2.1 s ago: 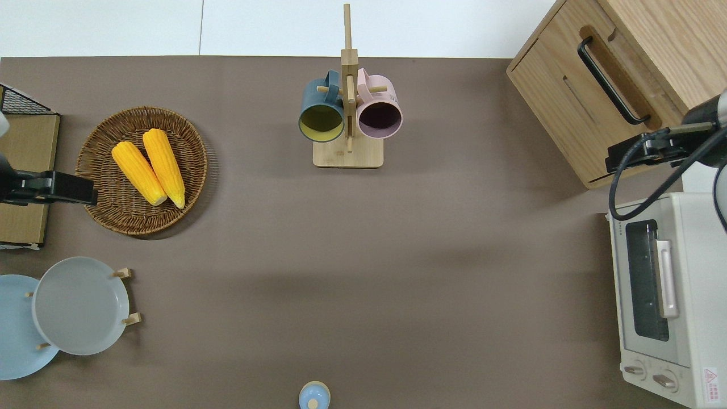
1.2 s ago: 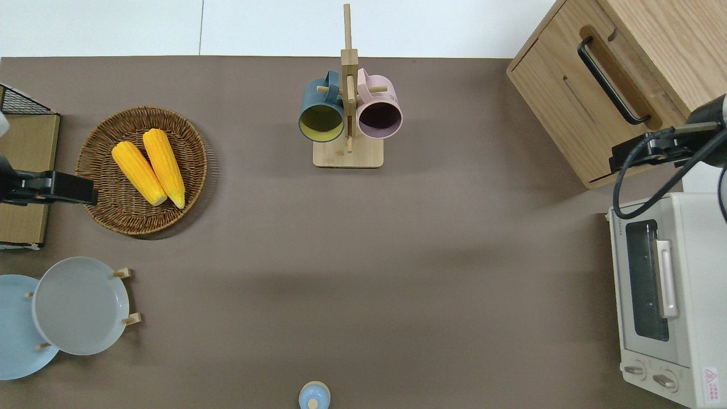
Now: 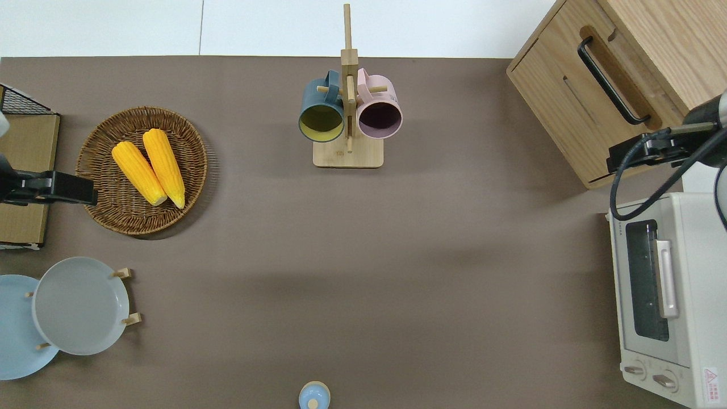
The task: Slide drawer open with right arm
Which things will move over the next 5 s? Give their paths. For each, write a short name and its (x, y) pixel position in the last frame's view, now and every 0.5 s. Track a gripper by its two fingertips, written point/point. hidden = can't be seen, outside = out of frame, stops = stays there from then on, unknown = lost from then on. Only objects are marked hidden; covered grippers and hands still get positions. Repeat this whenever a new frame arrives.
right gripper: outside outside outside outside (644, 118)/(634, 130) (606, 113)/(596, 124) (599, 89)/(590, 100) (618, 68)/(608, 79) (625, 61)/(615, 73) (617, 70)/(612, 76) (613, 73)/(610, 78)

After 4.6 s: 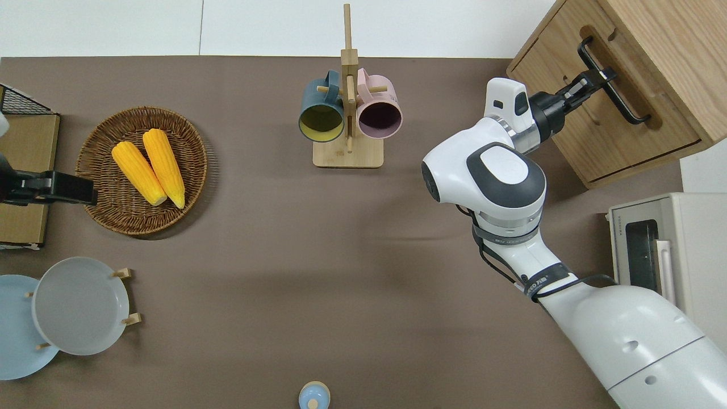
wooden drawer with black handle: (675, 55) (673, 55) (648, 69) (618, 86) (587, 103) (570, 113) (566, 116) stops
small green carton: hidden hidden hidden hidden (569, 126) (550, 138) (546, 143) stops
right gripper: (615, 73)/(611, 77) (613, 74)/(609, 78) (582, 90)/(579, 95) (544, 111)/(542, 116) (507, 132)/(504, 136) (485, 145)/(483, 150) (480, 146)/(479, 153) (478, 144)/(474, 154) (475, 147)/(470, 158) (476, 151)/(470, 161) outside

